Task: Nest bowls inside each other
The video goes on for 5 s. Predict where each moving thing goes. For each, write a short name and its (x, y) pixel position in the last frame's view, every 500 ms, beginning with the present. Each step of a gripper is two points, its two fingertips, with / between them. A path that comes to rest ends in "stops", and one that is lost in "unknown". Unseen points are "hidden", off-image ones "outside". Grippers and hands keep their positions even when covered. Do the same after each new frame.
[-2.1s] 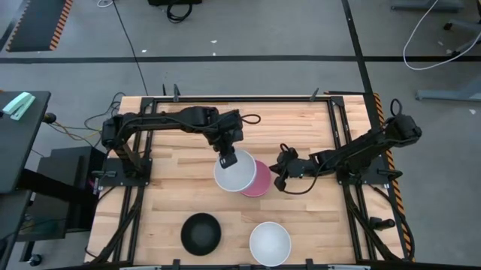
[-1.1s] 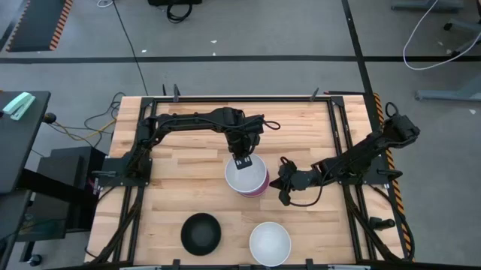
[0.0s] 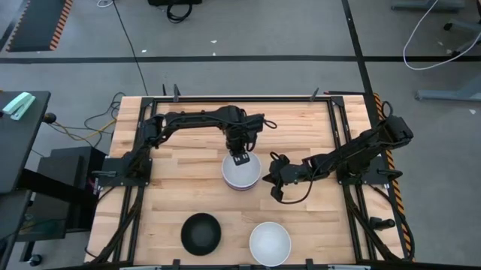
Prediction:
robot's left gripper: (237, 155)/(237, 156) (239, 152)/(239, 153) (240, 156)/(240, 157) (238, 155)/(241, 159) (238, 156)/(240, 161) (232, 142)/(235, 147) (214, 145)/(217, 151) (194, 162)/(197, 168) (185, 184)/(188, 190) (187, 203)/(188, 209) (190, 211)/(192, 218)
robot's right gripper: (263, 178)/(263, 178) (264, 178)/(264, 178) (264, 178)/(264, 178) (264, 179)/(264, 178) (264, 179)/(264, 179) (265, 179)/(265, 179) (268, 182)/(268, 181) (273, 182)/(273, 182) (267, 168)/(267, 168) (245, 155)/(245, 154) (240, 153)/(240, 152)

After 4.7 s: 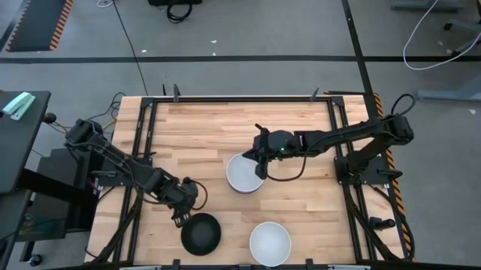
black bowl: (201, 234) (201, 234) (201, 234) (201, 234) (201, 233) (201, 228) (202, 222) (208, 205) (226, 167) (233, 158) (235, 162)
robot's left gripper: (186, 206)/(188, 213) (189, 213)/(191, 220) (190, 216)/(192, 223) (190, 218)/(192, 225) (190, 217)/(191, 223) (194, 216)/(194, 217) (197, 211)/(197, 211) (207, 188)/(207, 188) (223, 145)/(223, 145) (229, 146)/(229, 146) (237, 152)/(237, 152)
robot's right gripper: (243, 155)/(243, 155) (238, 153)/(238, 153) (234, 151)/(234, 151) (234, 153)/(234, 153) (239, 154)/(239, 154) (251, 167)/(251, 167) (269, 178)/(269, 178) (283, 195)/(283, 195) stops

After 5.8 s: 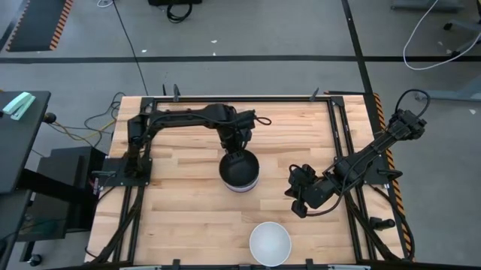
robot's left gripper: (236, 155)/(236, 156) (235, 156)/(235, 157) (239, 151)/(240, 155) (237, 150)/(239, 154) (236, 139)/(238, 143) (236, 151)/(236, 151) (237, 157)/(237, 157) (237, 151)/(237, 151) (233, 149)/(234, 150) (221, 141)/(221, 141) (224, 140)/(224, 141)
robot's right gripper: (286, 194)/(286, 194) (286, 195)/(286, 194) (285, 195)/(286, 194) (285, 195)/(286, 194) (284, 192)/(284, 190) (284, 191)/(284, 190) (284, 191)/(284, 190) (286, 191)/(286, 190) (285, 194)/(286, 193) (287, 200)/(288, 198) (290, 204)/(291, 201)

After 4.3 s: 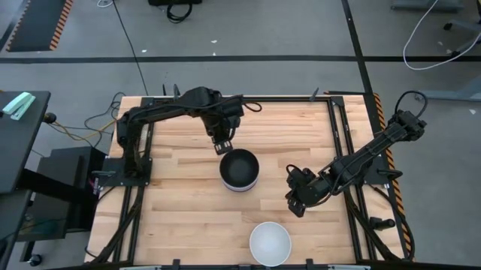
robot's left gripper: (223, 141)/(223, 142) (223, 142)/(223, 143) (233, 130)/(233, 130) (254, 131)/(254, 131) (235, 137)/(235, 137) (211, 136)/(212, 138) (208, 137)/(208, 138) stops
robot's right gripper: (286, 198)/(287, 196) (289, 203)/(290, 200) (290, 204)/(291, 201) (289, 202)/(290, 199) (290, 212)/(291, 208) (287, 228)/(288, 224) (288, 234)/(289, 230) (287, 234)/(289, 231) (285, 237)/(287, 234) (280, 233)/(282, 229) (280, 229)/(281, 226)

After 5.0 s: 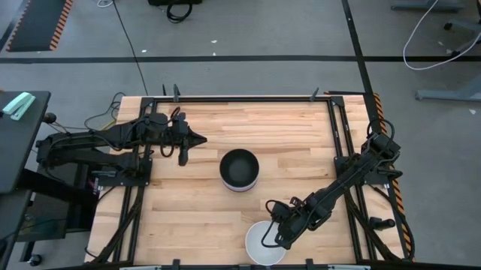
white bowl: (266, 243) (268, 245) (271, 244) (270, 239) (265, 232) (255, 206) (244, 167) (241, 160) (240, 161) (239, 163) (238, 166)
robot's left gripper: (207, 139)/(207, 140) (207, 139)/(207, 141) (207, 139)/(207, 141) (207, 139)/(207, 140) (207, 139)/(207, 141) (207, 139)/(207, 140) (207, 138)/(207, 139) (205, 127)/(206, 128) (204, 122)/(204, 123) stops
robot's right gripper: (280, 229)/(281, 226) (279, 232)/(280, 229) (278, 229)/(279, 228) (272, 220)/(272, 220) (266, 214)/(266, 214) (254, 187)/(254, 187) (245, 145)/(245, 145) (251, 144)/(251, 144) (246, 156)/(246, 156) (242, 147)/(242, 147) (240, 149)/(240, 148)

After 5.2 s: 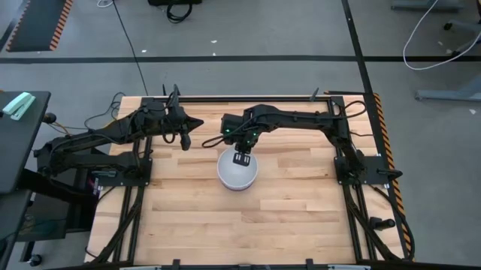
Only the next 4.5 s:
robot's left gripper: (204, 121)/(204, 122) (204, 121)/(204, 121) (204, 122)/(204, 122) (203, 123)/(203, 123) (203, 123)/(203, 124) (203, 122)/(203, 123) (205, 127)/(205, 127) (197, 129)/(197, 129) (186, 128)/(186, 129) (180, 127)/(180, 128)
robot's right gripper: (240, 152)/(240, 150) (240, 152)/(241, 147) (240, 146)/(241, 142) (242, 154)/(242, 154) (248, 157)/(248, 157) (248, 143)/(248, 143) (269, 156)/(269, 156) (284, 165)/(284, 165) (289, 163)/(289, 163) (292, 162)/(292, 161)

